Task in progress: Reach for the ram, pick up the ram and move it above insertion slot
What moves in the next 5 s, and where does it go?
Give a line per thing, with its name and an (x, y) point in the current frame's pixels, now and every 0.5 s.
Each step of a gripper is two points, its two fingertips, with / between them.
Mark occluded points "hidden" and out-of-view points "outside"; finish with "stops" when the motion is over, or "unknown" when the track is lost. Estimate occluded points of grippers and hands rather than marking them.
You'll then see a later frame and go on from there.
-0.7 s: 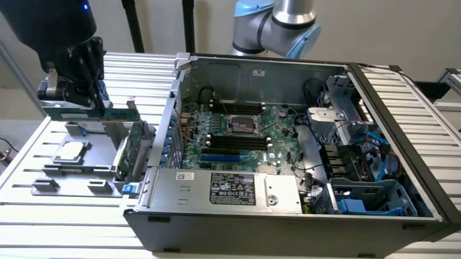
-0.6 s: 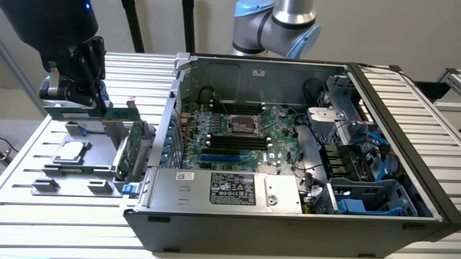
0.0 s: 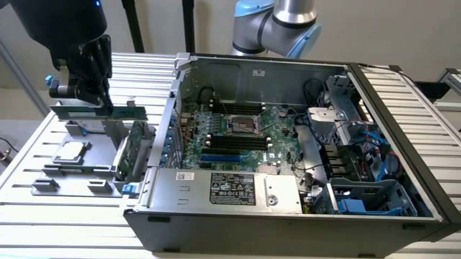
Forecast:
green RAM stick: (99, 113) (108, 112) (119, 112) (130, 111) (141, 110) (151, 109) (163, 109) (174, 107) (183, 103) (193, 99) (203, 95)
gripper: (114, 111)/(113, 112) (122, 110)/(121, 112) (134, 110)/(133, 111) (146, 109)/(145, 111) (157, 108)/(156, 110) (167, 108)/(167, 109) (179, 108)/(179, 109) (189, 106)/(189, 108) (198, 102)/(198, 104) (207, 98)/(207, 100) (217, 94)/(217, 96)

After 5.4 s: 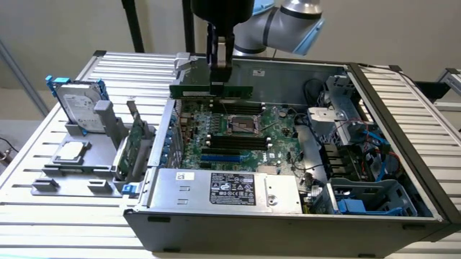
green RAM stick: (211, 92) (220, 90) (228, 89) (231, 89) (233, 89) stops
gripper: (224, 92)/(224, 93) (231, 88)/(232, 90) (241, 87)/(241, 89) (245, 87)/(245, 89) stops

